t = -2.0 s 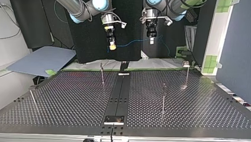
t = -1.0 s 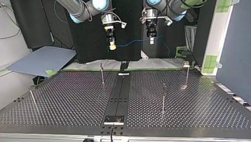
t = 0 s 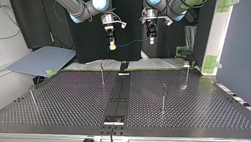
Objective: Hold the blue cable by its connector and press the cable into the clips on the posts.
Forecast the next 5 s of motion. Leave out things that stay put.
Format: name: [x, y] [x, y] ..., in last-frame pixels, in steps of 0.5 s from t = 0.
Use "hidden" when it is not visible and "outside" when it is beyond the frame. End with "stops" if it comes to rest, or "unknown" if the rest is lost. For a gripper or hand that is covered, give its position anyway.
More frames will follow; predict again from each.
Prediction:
robot's left gripper: [152, 43] [152, 43] [152, 43] [152, 43] [152, 43] [152, 43] [152, 43] [152, 43] [158, 42] stops

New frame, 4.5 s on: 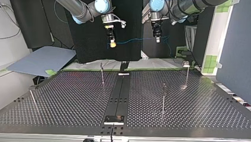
blue cable: [146, 39] [147, 41] [148, 43] [149, 45] [152, 53] [156, 58] [159, 58] [160, 63] [160, 68] [160, 73] [160, 76]
robot's left gripper: [158, 42] [157, 42] [158, 44] [161, 48] [162, 59] [170, 62] [175, 62] [177, 70] [179, 75] [179, 77] [180, 82]
robot's right gripper: [113, 44] [115, 46] [116, 51] [117, 53] [121, 58] [124, 63] [127, 66] [127, 68] [124, 72] [124, 76] [123, 80]

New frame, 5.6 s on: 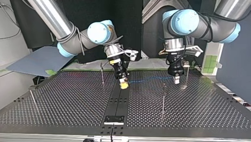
blue cable: [159, 78] [158, 77] [158, 79] [159, 82] [161, 83] [161, 83] [161, 83] [160, 81] stops
robot's left gripper: [177, 83] [174, 82] [173, 85] [175, 88] [177, 89] [177, 90] [176, 90] [174, 85] [174, 88] [172, 86] [174, 87]

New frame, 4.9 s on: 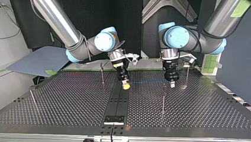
blue cable: [159, 81] [159, 81] [159, 81] [160, 82] [161, 82] [160, 83] [160, 82] [160, 82] [160, 83] [160, 83] [159, 89]
robot's left gripper: [173, 86] [174, 87] [173, 86] [174, 87] [177, 88] [176, 87] [174, 86] [175, 88] [177, 92] [176, 95] [176, 100]
robot's right gripper: [127, 84] [127, 84] [127, 84] [128, 85] [127, 86] [127, 87] [127, 88] [126, 88] [125, 89] [125, 91] [119, 95]

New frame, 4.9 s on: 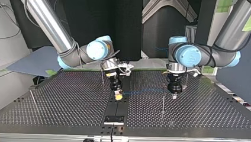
robot's left gripper: [175, 98] [177, 99] [179, 98] [178, 95] [179, 95] [174, 88] [170, 83] [170, 82] [169, 81] [168, 81] [165, 80]

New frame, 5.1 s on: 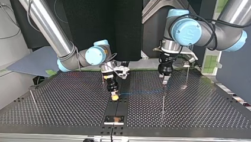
blue cable: [156, 91] [156, 91] [156, 91] [156, 91] [156, 91] [156, 91] [156, 91] [156, 91] [155, 92] [151, 92] [146, 86]
robot's left gripper: [164, 80] [158, 79] [154, 88] [149, 88] [149, 92] [148, 98] [147, 98] [147, 99] [147, 100] [139, 98] [131, 86]
robot's right gripper: [116, 95] [115, 95] [115, 95] [115, 95] [115, 95] [115, 95] [115, 95] [115, 95] [113, 94] [108, 86] [102, 80]

